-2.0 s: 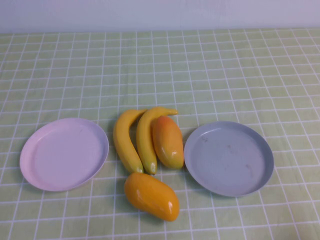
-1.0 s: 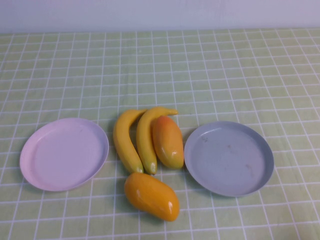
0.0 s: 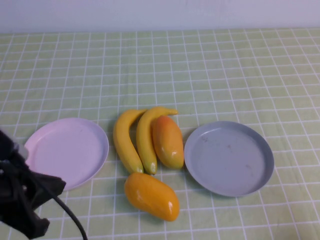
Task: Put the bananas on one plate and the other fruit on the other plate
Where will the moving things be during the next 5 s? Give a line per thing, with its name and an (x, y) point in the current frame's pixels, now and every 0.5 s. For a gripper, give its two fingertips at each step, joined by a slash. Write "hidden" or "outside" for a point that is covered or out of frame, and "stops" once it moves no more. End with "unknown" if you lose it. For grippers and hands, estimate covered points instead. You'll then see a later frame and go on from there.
orange-yellow mango: (151, 196) (151, 196) (151, 196) (151, 196) (152, 195) (143, 185) (93, 159) (67, 143) (71, 141) stops
robot's left gripper: (56, 187)/(56, 187) (127, 179)/(127, 181) (157, 176)/(149, 212) (160, 169)/(150, 205) (159, 181)/(148, 215) (157, 166)/(154, 195) (66, 116)/(89, 128) (53, 136)/(76, 145) (53, 103)/(85, 110) (136, 123)/(168, 129) (155, 133)/(186, 138)

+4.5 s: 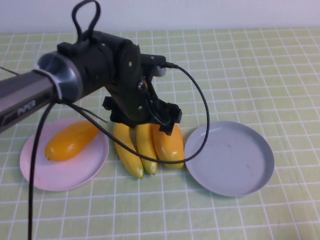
orange-yellow mango: (71, 141) (71, 141) (71, 141) (71, 141) (71, 141) (70, 140) (69, 138) (67, 137) stops
red-tipped mango: (168, 142) (168, 142) (167, 129) (165, 116) (149, 104) (115, 132) (81, 159) (70, 164) stops
robot's left gripper: (136, 123)/(168, 129) (155, 133)/(186, 138) (156, 138)/(186, 143) (160, 133)/(184, 137) (144, 88)/(168, 100) (65, 138)/(89, 154) (65, 145)/(88, 160) (58, 135)/(88, 151) (53, 112)/(55, 113) (8, 147)/(8, 147) (3, 178)/(3, 178)

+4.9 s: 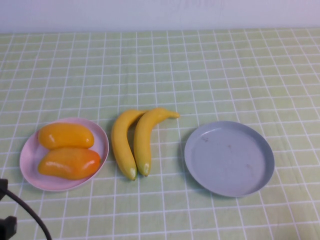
robot's right gripper: outside outside outside outside outside outside outside (284, 149)/(284, 149) (178, 135)/(179, 135) (136, 125)/(157, 126) (140, 134)/(160, 134)

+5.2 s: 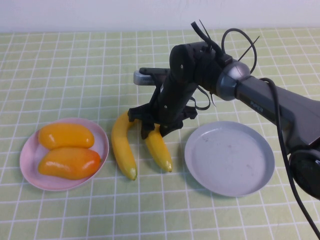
yellow banana: (157, 136) (159, 130) (204, 137) (249, 143) (245, 155) (240, 157) stops
yellow banana: (123, 141) (123, 141) (123, 141) (123, 141) (123, 141) (123, 141) (123, 141) (123, 141) (125, 139) (130, 121) (190, 97)
robot's right gripper: (144, 134)/(159, 133) (147, 130)/(161, 129) (161, 73)/(177, 70) (247, 128)/(265, 126) (229, 152)/(245, 151) (223, 141)/(248, 139) (149, 138)/(170, 135) (113, 149)/(132, 143) (120, 159)/(136, 151) (126, 149)/(139, 142) (173, 106)/(188, 101)

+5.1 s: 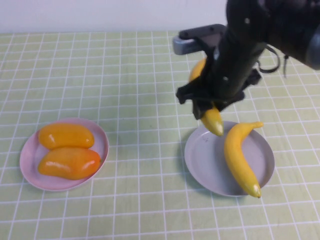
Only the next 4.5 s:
yellow banana: (205, 92) (218, 143) (215, 149) (213, 154) stops
robot's right gripper: (196, 111)/(212, 107) (208, 156)/(224, 156) (205, 164)/(227, 164) (212, 153)/(221, 153) (253, 156)/(253, 156) (290, 172)/(290, 172) outside outside outside outside

